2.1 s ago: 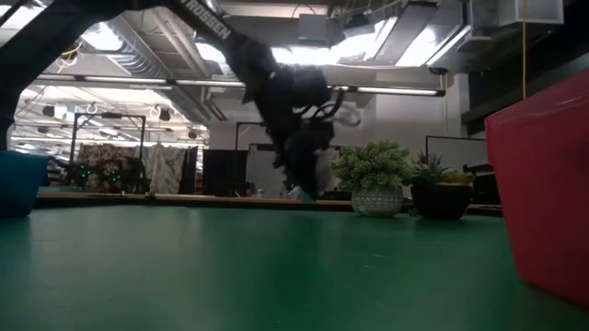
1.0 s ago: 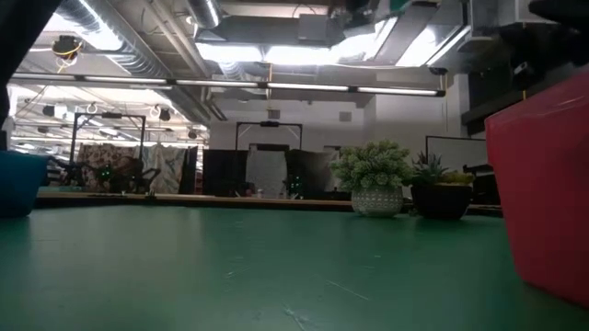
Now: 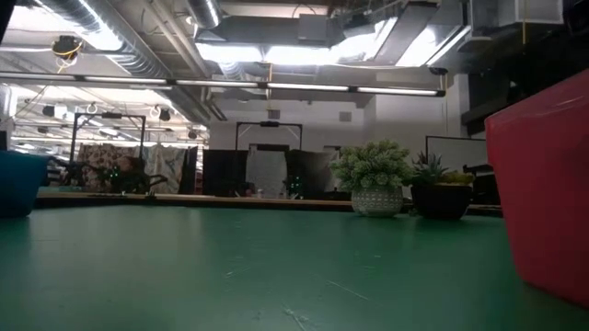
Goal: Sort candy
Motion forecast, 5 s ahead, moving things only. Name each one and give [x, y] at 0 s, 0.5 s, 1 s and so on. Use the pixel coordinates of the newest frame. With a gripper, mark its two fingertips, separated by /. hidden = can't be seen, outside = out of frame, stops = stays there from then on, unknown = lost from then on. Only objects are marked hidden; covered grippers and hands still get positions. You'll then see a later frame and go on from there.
robot's left gripper: outside outside outside outside outside outside outside outside [420, 38]/[419, 23] outside outside
robot's right gripper: [525, 28]/[496, 44] [480, 59]/[465, 71] [470, 78]/[457, 88] stops

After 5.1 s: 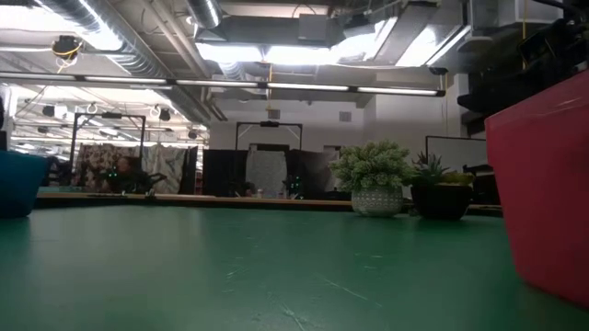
robot's left gripper: outside [226, 31]/[223, 26] [207, 101]/[202, 96] [202, 110]/[196, 107] [182, 140]/[172, 138] [182, 144]/[174, 141] [181, 142]/[173, 139] [174, 67]/[165, 60] [158, 27]/[148, 17] outside outside

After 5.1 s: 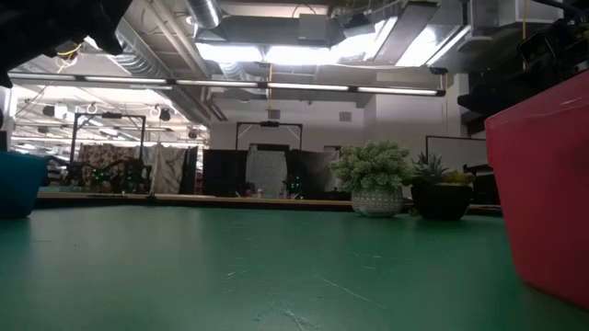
robot's left gripper: outside outside [154, 55]/[145, 47] [158, 81]/[151, 74] stops

